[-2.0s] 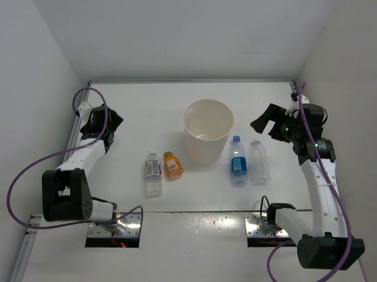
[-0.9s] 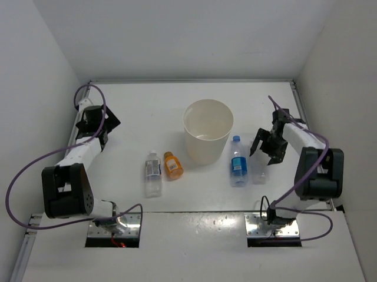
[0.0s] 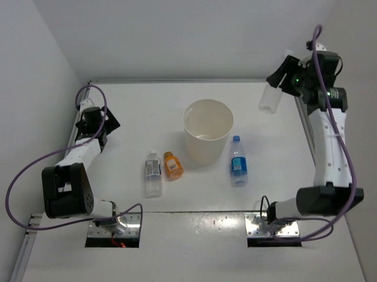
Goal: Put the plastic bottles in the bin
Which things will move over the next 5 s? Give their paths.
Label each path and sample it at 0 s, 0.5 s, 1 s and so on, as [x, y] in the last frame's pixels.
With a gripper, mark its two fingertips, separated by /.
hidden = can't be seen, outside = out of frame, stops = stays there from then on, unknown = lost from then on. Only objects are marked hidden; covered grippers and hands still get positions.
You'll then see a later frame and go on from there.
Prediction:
clear unlabeled plastic bottle: [276, 84] [223, 81] [210, 100] [202, 133] [212, 135] [216, 132] stops
blue-label water bottle: [238, 163] [238, 163] [238, 163] [238, 163] [238, 163] [238, 163] [241, 159] [259, 128] [249, 91] [207, 104] [201, 119]
robot's left gripper: [96, 132]/[113, 122] [98, 131]/[115, 122] [97, 137]/[114, 127] [97, 138]/[114, 127] [98, 138]/[115, 128] [99, 137]/[116, 127] [99, 137]/[116, 127] [100, 137]/[117, 127] [103, 134]/[120, 125] [109, 134]/[124, 124] [117, 136]/[133, 128]
robot's right gripper: [269, 80]/[281, 85] [215, 84]/[226, 84] [200, 107]/[212, 105] [215, 86]/[239, 88] [257, 115]/[275, 130] [236, 150]/[249, 164] [234, 161]/[241, 169] [254, 126]/[261, 134] [234, 86]/[242, 90] [199, 111]/[211, 111] [199, 100]/[222, 100]

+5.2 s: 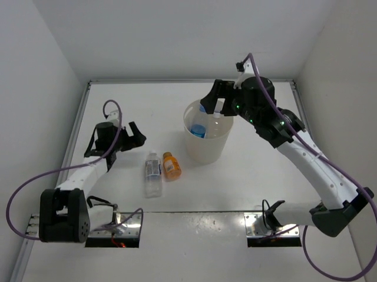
clear bottle with white label: [153, 175] [153, 175] [150, 158] [154, 119] [183, 87] [215, 116] [213, 131] stops
small orange bottle: [171, 166] [171, 166] [171, 166] [171, 166] [171, 166] [171, 166] [171, 166] [171, 166] [171, 166] [171, 166] [164, 133]
robot's left gripper: [129, 142]/[145, 138] [144, 161]/[161, 161] [145, 169]/[159, 168] [139, 103]/[154, 100] [188, 74]/[205, 77] [203, 88]/[225, 94] [147, 110]/[167, 103] [156, 150]/[172, 143] [162, 156]/[177, 151] [164, 166]/[178, 162] [160, 149]/[171, 145]
robot's right gripper: [203, 100]/[225, 100] [200, 113]/[221, 113] [203, 117]/[224, 117] [207, 127]/[228, 128] [233, 113]/[254, 120] [236, 117]/[257, 124] [236, 118]/[257, 125] [244, 124]/[265, 131] [245, 132]/[266, 140] [241, 132]/[262, 141] [239, 133]/[260, 141]

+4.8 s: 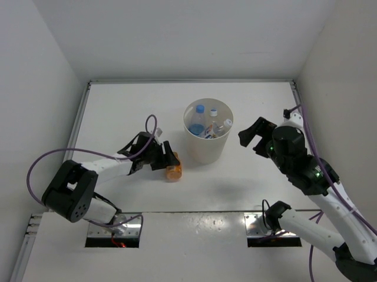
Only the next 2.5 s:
small orange bottle: [173, 167] [163, 106] [201, 100] [200, 125] stops
robot's left gripper: [168, 166]/[179, 163] [149, 96]/[162, 93] [194, 97]/[208, 101] [182, 91]/[205, 97] [107, 121]/[129, 115] [92, 115]/[111, 106]
robot's right gripper: [240, 133]/[261, 141] [240, 135]/[261, 144] [238, 136]/[259, 144] [240, 137]/[262, 146] [218, 141]/[241, 143] [246, 109]/[272, 116]

